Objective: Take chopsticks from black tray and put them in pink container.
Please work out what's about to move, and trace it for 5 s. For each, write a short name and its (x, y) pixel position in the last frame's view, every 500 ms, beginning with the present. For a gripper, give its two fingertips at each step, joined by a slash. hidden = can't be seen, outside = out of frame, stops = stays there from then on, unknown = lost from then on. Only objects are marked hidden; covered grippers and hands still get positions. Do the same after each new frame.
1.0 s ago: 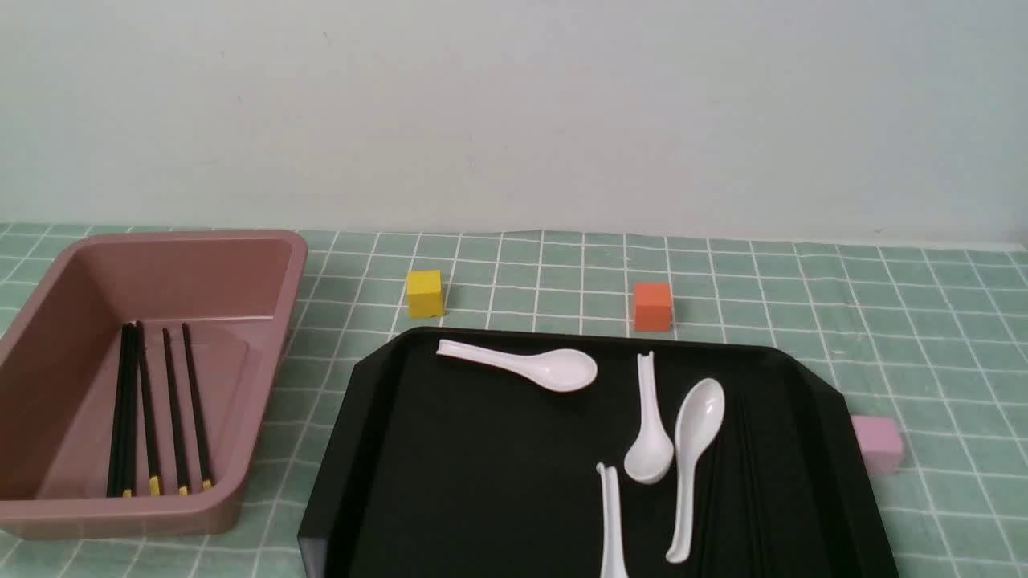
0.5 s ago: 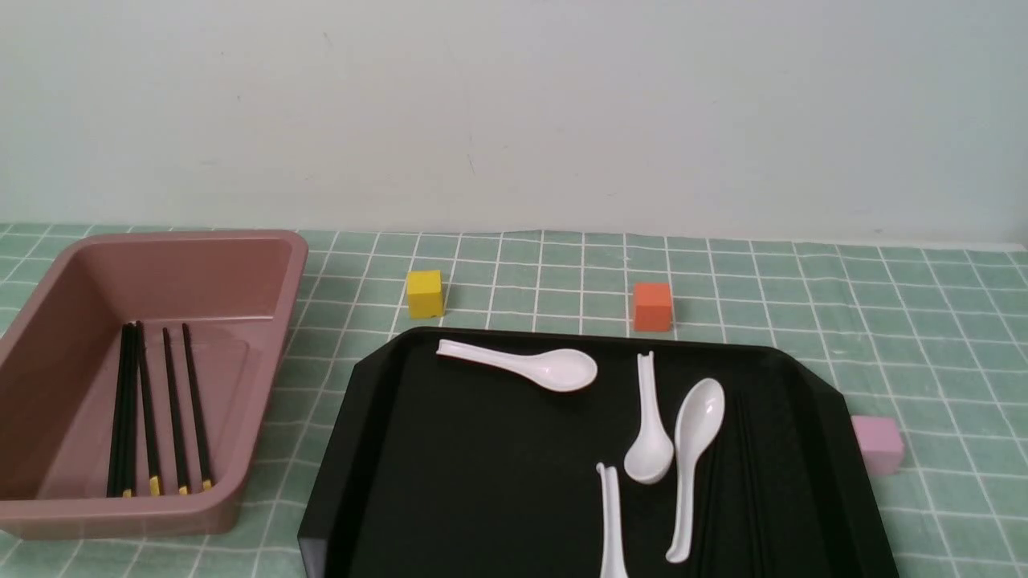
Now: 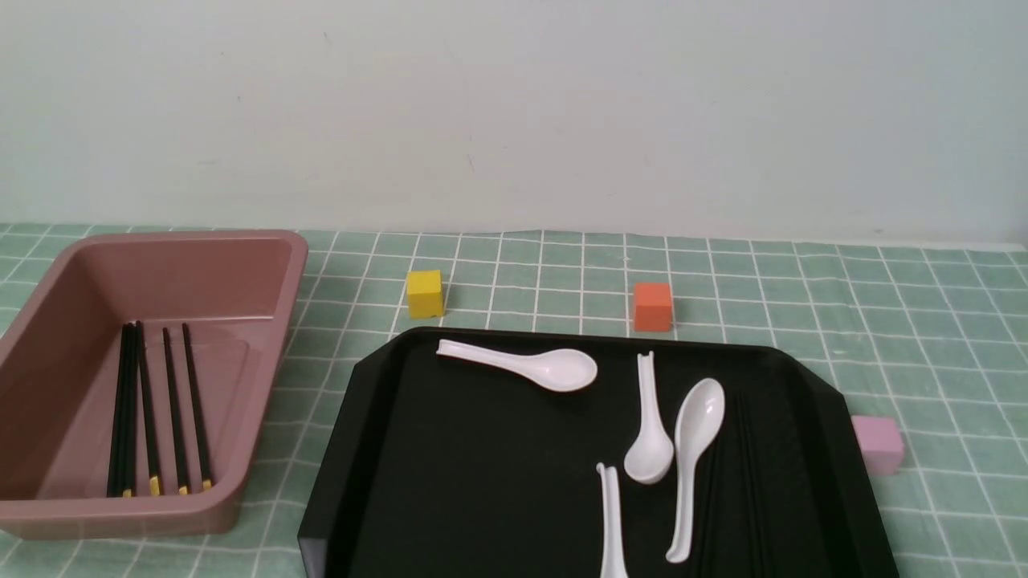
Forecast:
black chopsticks with gold bands: (708, 501) (708, 501) (708, 501) (708, 501) (708, 501) (708, 501) (708, 501) (711, 501) (559, 334) (195, 297) (164, 417)
robot's right gripper: outside outside outside (779, 554)/(780, 554) outside (698, 573)/(739, 576) outside outside (619, 424)/(641, 427) (155, 360)/(177, 357) (100, 395)/(145, 381)

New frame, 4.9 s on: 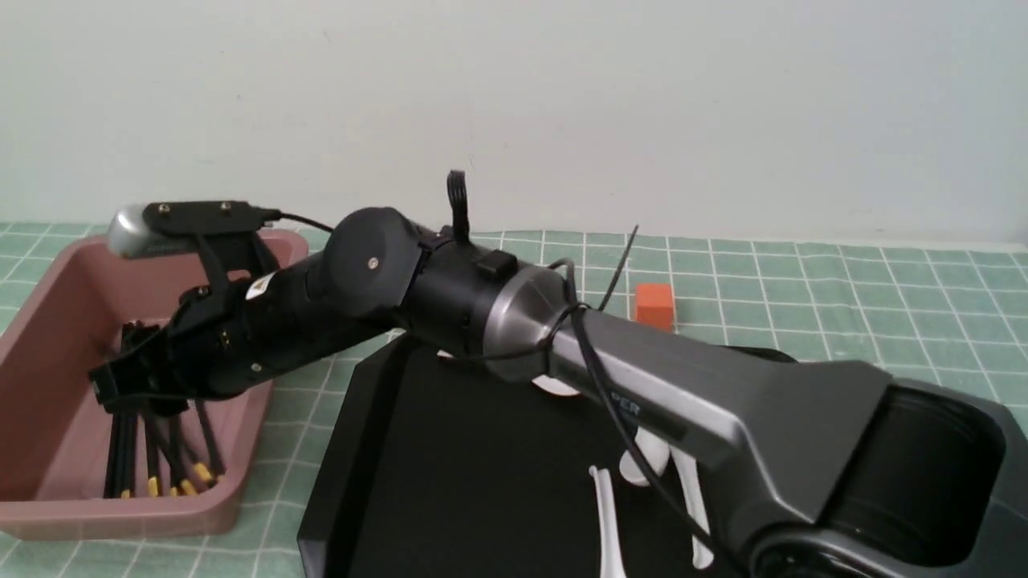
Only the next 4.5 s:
robot's right gripper: (103, 396)/(147, 384) (249, 249)/(249, 249) (877, 63)/(878, 63) outside (1015, 530)/(1017, 527) outside outside outside stops

